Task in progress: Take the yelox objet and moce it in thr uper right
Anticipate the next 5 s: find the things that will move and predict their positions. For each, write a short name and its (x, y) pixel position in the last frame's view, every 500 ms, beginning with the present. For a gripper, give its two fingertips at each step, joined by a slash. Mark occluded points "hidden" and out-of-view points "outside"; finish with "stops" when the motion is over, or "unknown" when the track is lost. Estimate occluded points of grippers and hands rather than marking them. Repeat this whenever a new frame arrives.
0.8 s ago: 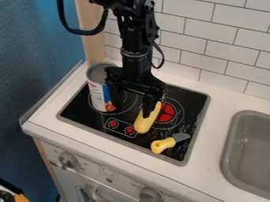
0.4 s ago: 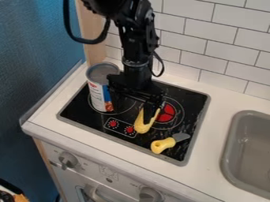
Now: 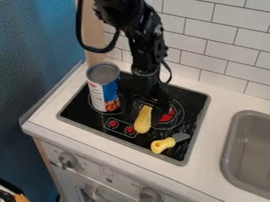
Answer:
yellow toy corn: (148, 116) (148, 115) (147, 115) (150, 108) (154, 96) (165, 84) (176, 82) (181, 90) (185, 93) stops
black robot gripper: (126, 116)/(154, 126) (130, 117)/(154, 125) (134, 118)/(155, 125) (138, 113)/(159, 115) (143, 104)/(167, 100) (157, 95)/(176, 88) (170, 93)/(184, 84) (175, 100)/(188, 90) (177, 105)/(193, 92) (176, 106)/(195, 90) (178, 102)/(196, 88)

